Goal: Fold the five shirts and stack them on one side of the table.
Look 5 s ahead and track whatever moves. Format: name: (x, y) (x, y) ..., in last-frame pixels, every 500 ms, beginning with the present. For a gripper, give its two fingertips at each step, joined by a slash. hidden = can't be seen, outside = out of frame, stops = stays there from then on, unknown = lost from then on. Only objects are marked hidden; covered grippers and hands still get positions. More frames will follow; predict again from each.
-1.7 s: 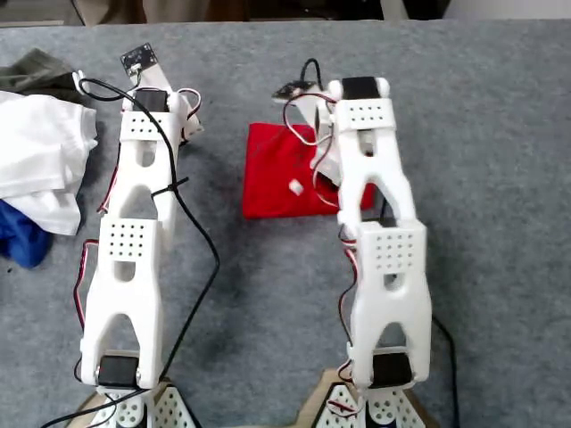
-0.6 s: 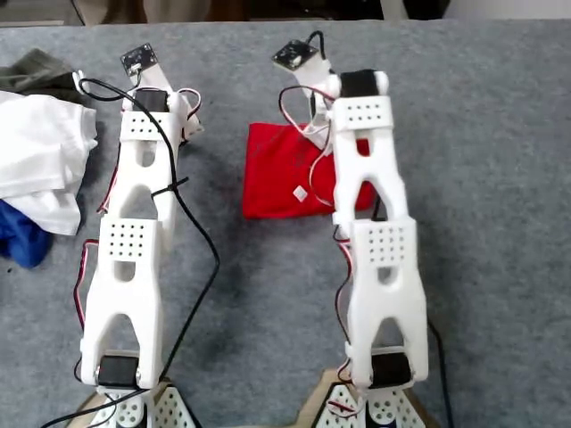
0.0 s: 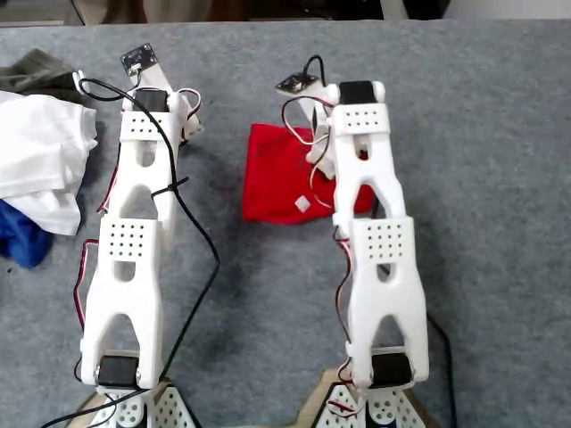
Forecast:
left gripper: (180, 148)/(175, 152) (180, 148)/(175, 152) (180, 148)/(175, 152) (180, 148)/(175, 152) (180, 148)/(175, 152) (180, 148)/(175, 152) (180, 148)/(175, 152) (180, 148)/(175, 152) (180, 148)/(175, 152) (192, 144)/(180, 150) (253, 122)/(209, 138)
right gripper: (342, 178)/(347, 175) (359, 196)/(364, 193) (372, 210)/(377, 207) (372, 202)/(378, 199) (367, 195)/(372, 192) (373, 193)/(378, 190) (383, 155)/(389, 152) (371, 154)/(376, 151) (370, 141)/(375, 138) (374, 134)/(380, 132) (388, 143)/(399, 141)

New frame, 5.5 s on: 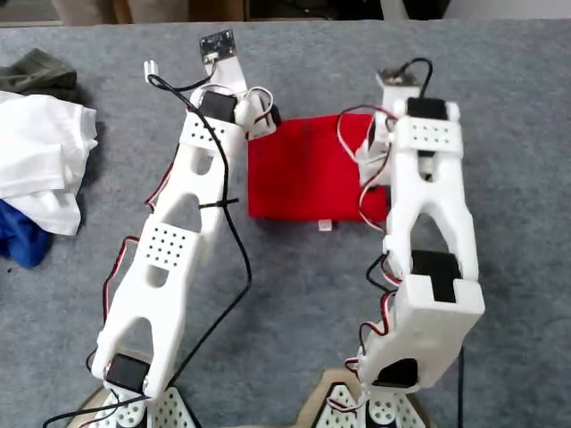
red shirt: (317, 169) (317, 170) (318, 171) (327, 174) (373, 192) (439, 249) (486, 305) (514, 335) stops
left gripper: (280, 127)/(235, 141) (277, 139)/(244, 151) (269, 147)/(250, 153) (269, 156)/(262, 158) (311, 173)/(304, 174) (389, 215)/(382, 214) (436, 268)/(429, 265) (457, 284)/(442, 279) (428, 241)/(397, 234) (315, 155)/(285, 153) (143, 101)/(117, 110)
right gripper: (368, 188)/(394, 185) (353, 202)/(379, 198) (362, 198)/(378, 196) (379, 198)/(386, 198) (430, 218)/(437, 220) (497, 279)/(502, 283) (525, 347)/(528, 353) (537, 383)/(538, 394) (531, 365)/(535, 381) (499, 289)/(519, 300) (407, 225)/(440, 219)

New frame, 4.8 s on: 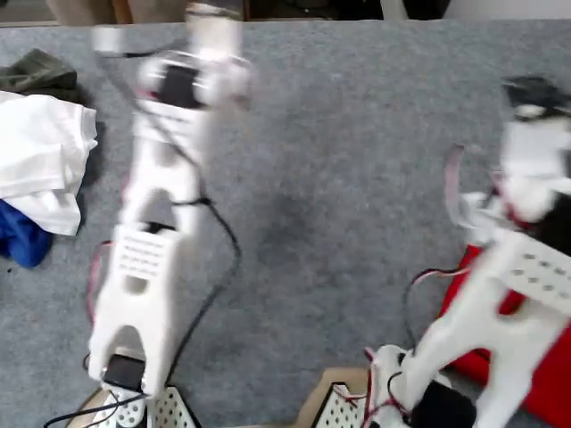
white shirt: (37, 159) (37, 159) (35, 159) (63, 155) (140, 146) (205, 146) (217, 175) (217, 175) (231, 173) (302, 163) (337, 168)
left gripper: (247, 103)/(219, 105) (59, 126)/(40, 141) (11, 166)/(0, 183) outside outside (193, 104)/(177, 109) (153, 152)/(108, 164) (37, 222)/(3, 246) (33, 251)/(2, 271) (50, 243)/(13, 264) (62, 238)/(22, 259)
right gripper: (480, 244)/(509, 251) (361, 208)/(395, 196) (346, 197)/(379, 185) (358, 197)/(391, 186) (388, 198)/(421, 189) (407, 197)/(439, 189) (362, 192)/(392, 180) (246, 183)/(272, 166) (245, 188)/(262, 175) (360, 159)/(367, 156) (408, 147)/(415, 146)

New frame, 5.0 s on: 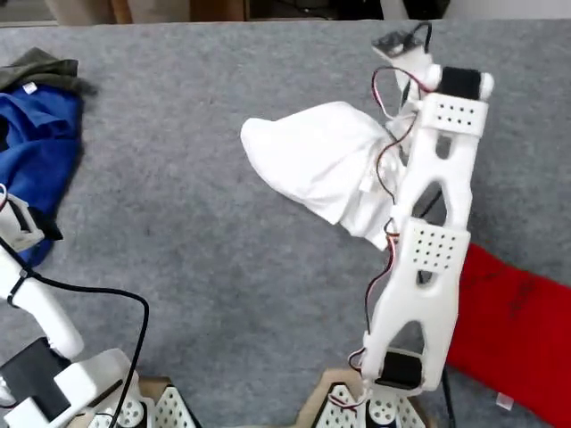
white shirt: (337, 168) (335, 169) (331, 174) (307, 173) (229, 189) (205, 196) (265, 180) (285, 180) stops
left gripper: (62, 238)/(22, 259) (80, 226)/(37, 246) (107, 205)/(63, 225) (113, 205)/(68, 225) (94, 217)/(52, 239) (65, 225)/(27, 251) (73, 222)/(34, 247) (87, 219)/(46, 245) (97, 221)/(55, 247) (96, 221)/(54, 247) (90, 220)/(50, 247)
right gripper: (408, 147)/(415, 146) (313, 153)/(338, 140) (315, 165)/(328, 158) (307, 166)/(314, 162) (246, 174)/(253, 168) (222, 160)/(230, 154) (300, 125)/(311, 119) (344, 112)/(365, 106) (340, 133)/(372, 121) (276, 243)/(303, 223) (247, 289)/(269, 270)

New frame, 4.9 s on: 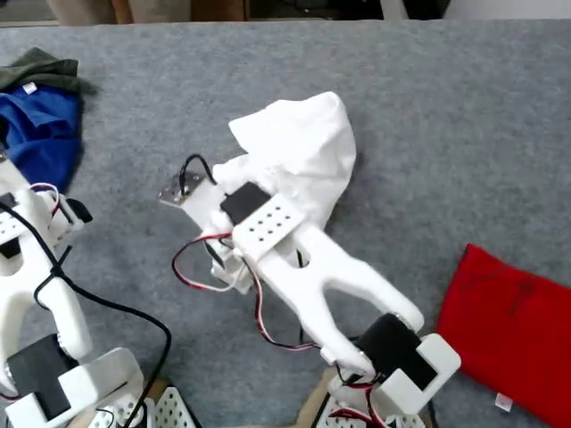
white shirt: (285, 180) (285, 180) (285, 180) (284, 180) (284, 180) (284, 180) (284, 180) (284, 180) (284, 180) (284, 179) (295, 168)
left gripper: (91, 220)/(50, 247) (88, 219)/(48, 247) (88, 219)/(48, 247) (88, 219)/(48, 247) (88, 219)/(48, 247) (88, 219)/(48, 247) (88, 219)/(48, 247) (88, 219)/(48, 247) (88, 219)/(48, 247) (88, 219)/(48, 247) (111, 198)/(70, 225)
right gripper: (246, 288)/(269, 268) (248, 292)/(270, 275) (252, 284)/(270, 267) (255, 286)/(263, 279) (252, 293)/(266, 279) (248, 304)/(268, 286) (249, 302)/(271, 282) (252, 296)/(274, 277) (264, 286)/(280, 272) (271, 280)/(280, 272) (349, 254)/(355, 249)

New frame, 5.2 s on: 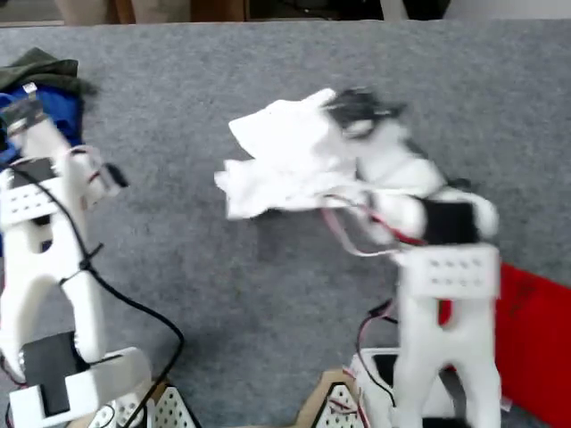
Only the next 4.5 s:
white shirt: (303, 160) (352, 187) (369, 186) (382, 184) (380, 182) (379, 180) stops
left gripper: (126, 185)/(84, 210) (287, 143)/(235, 161) (318, 157)/(276, 167) (340, 157)/(307, 163) (329, 100)/(294, 120) (321, 63)/(285, 91) (326, 105)/(292, 120) (341, 132)/(309, 142) (356, 158)/(325, 164) (368, 179)/(338, 182)
right gripper: (400, 237)/(407, 233) (479, 234)/(487, 235) (499, 234)/(507, 236) (515, 233)/(523, 237) (510, 231)/(525, 238) (499, 224)/(522, 233) (473, 202)/(500, 209) (475, 207)/(502, 214) (477, 212)/(504, 219) (478, 216)/(505, 223)

